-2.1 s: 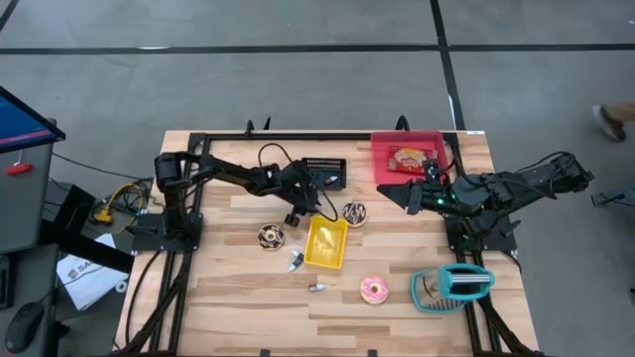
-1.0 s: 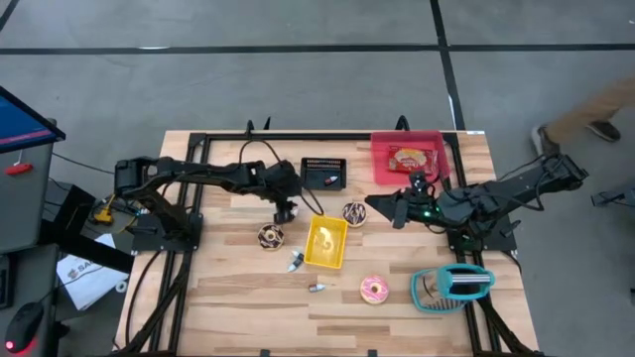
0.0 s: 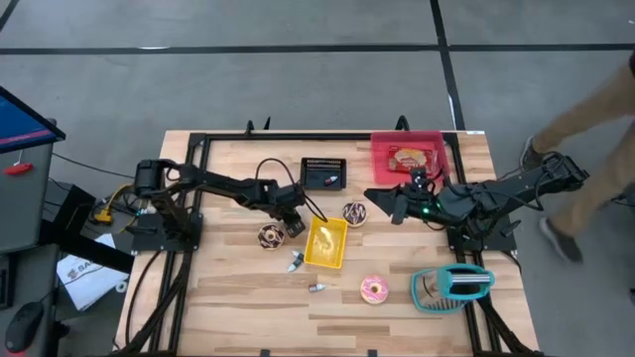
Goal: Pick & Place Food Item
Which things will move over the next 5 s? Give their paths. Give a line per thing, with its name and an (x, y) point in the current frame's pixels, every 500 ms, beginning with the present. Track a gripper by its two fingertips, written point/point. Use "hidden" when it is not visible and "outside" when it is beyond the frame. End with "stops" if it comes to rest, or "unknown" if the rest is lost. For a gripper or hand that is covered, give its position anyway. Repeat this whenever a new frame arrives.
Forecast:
robot's left gripper: (293, 213)/(298, 220) (295, 213)/(296, 216) (303, 191)/(305, 193) (316, 166)/(318, 168) (313, 161)/(317, 166) (307, 156)/(312, 163) (299, 158)/(302, 162) (296, 162)/(297, 163) (296, 163)/(297, 164) (291, 164)/(291, 165) (287, 168)/(288, 169)
robot's right gripper: (365, 193)/(367, 191) (365, 193)/(367, 191) (365, 192)/(367, 190) (365, 186)/(367, 184) (366, 193)/(369, 192) (363, 230)/(369, 228) (352, 240)/(353, 240) (356, 224)/(356, 224) (352, 229)/(352, 229) (348, 232)/(348, 232) (347, 227)/(347, 227)

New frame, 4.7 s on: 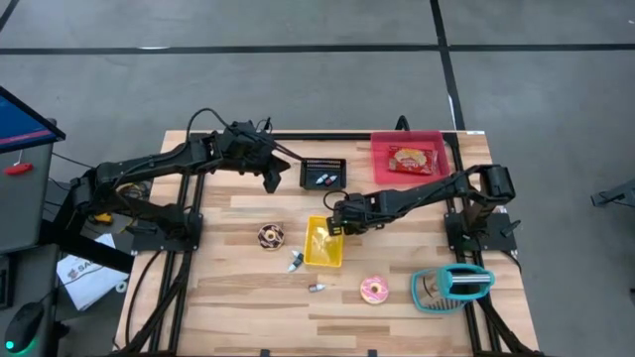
robot's left gripper: (289, 165)/(290, 166) (276, 174)/(277, 176) (262, 214)/(265, 223) (286, 242)/(281, 254) (291, 247)/(286, 258) (294, 245)/(289, 255) (297, 248)/(292, 258) (299, 248)/(294, 258) (298, 250)/(295, 257) stops
robot's right gripper: (344, 229)/(344, 229) (349, 223)/(349, 223) (349, 211)/(353, 210) (350, 219)/(359, 217) (361, 226)/(367, 224) (363, 226)/(369, 224) (363, 224)/(368, 222) (363, 224)/(368, 223) (363, 227)/(369, 225) stops

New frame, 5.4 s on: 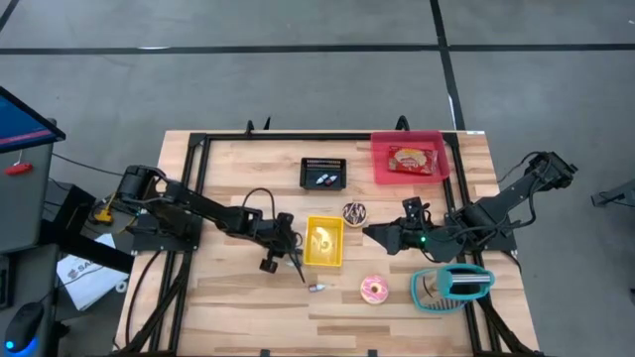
small white-capped bottle: (297, 250) (305, 215) (314, 180) (317, 174) stops
robot's left gripper: (294, 249)/(293, 252) (292, 217)/(292, 220) (314, 177)/(314, 180) (319, 171)/(320, 176) (316, 170)/(317, 177) (290, 229)/(288, 237) (286, 257)/(284, 266) (289, 261)/(287, 270) (289, 259)/(288, 268) stops
robot's right gripper: (364, 230)/(369, 227) (364, 228)/(369, 226) (362, 215)/(368, 213) (362, 213)/(368, 211) (361, 215)/(367, 213) (361, 217)/(367, 215) (361, 219)/(367, 216) (361, 221)/(367, 219) stops

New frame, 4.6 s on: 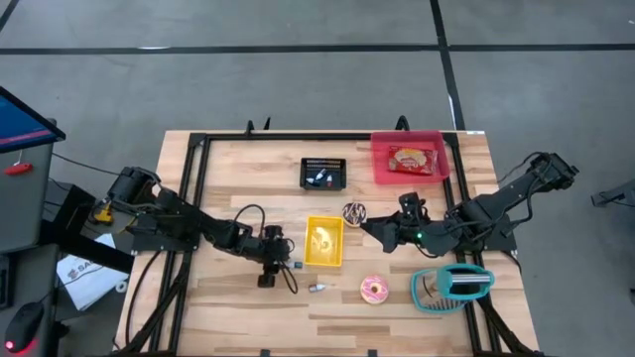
small white-capped bottle: (295, 265) (295, 265) (295, 265) (295, 265) (295, 265) (296, 257) (295, 250) stops
robot's left gripper: (289, 259)/(288, 268) (291, 256)/(289, 269) (290, 259)/(289, 270) (290, 260)/(289, 271) (290, 261)/(289, 272) (289, 266)/(289, 266) (286, 256)/(287, 258) (288, 248)/(293, 254) (294, 253)/(300, 259) (294, 252)/(298, 259) (296, 237)/(293, 253)

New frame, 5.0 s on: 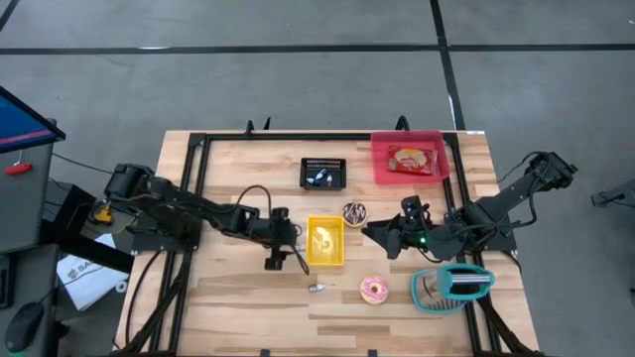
small white-capped bottle: (297, 248) hidden hidden hidden (300, 202) (313, 180) (319, 171) stops
robot's left gripper: (296, 237)/(293, 253) (298, 244)/(297, 258) (300, 245)/(300, 255) (294, 245)/(294, 249) (301, 189)/(302, 193) (315, 168)/(316, 172) (314, 163)/(318, 174) (297, 262)/(294, 277) (316, 283)/(314, 298) (315, 282)/(315, 295) (316, 280)/(316, 292)
robot's right gripper: (363, 230)/(368, 225) (363, 229)/(368, 225) (364, 230)/(369, 226) (364, 231)/(369, 227) (363, 228)/(369, 224) (363, 220)/(369, 218) (364, 220)/(371, 217) (371, 229)/(377, 225) (377, 244)/(382, 238) (383, 255)/(387, 248) (387, 259)/(391, 252)

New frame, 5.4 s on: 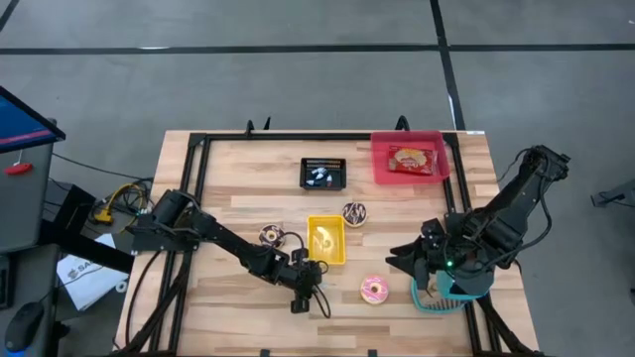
small brown white-capped bottle: hidden hidden hidden (311, 221) (314, 203) (316, 185) (317, 178) stops
robot's left gripper: (316, 281)/(316, 293) (315, 287)/(315, 292) (317, 304)/(317, 308) (310, 203)/(312, 208) (313, 158)/(314, 162) (317, 170)/(319, 175) (316, 166)/(318, 174) (292, 185)/(294, 195) (285, 215)/(288, 225) (284, 222)/(287, 231) (284, 222)/(287, 231)
robot's right gripper: (387, 259)/(391, 252) (387, 259)/(391, 252) (387, 259)/(391, 251) (380, 238)/(385, 232) (370, 211)/(376, 210) (367, 202)/(375, 202) (369, 220)/(379, 218) (386, 273)/(396, 264) (381, 281)/(389, 269) (376, 286)/(385, 273) (375, 286)/(384, 273)

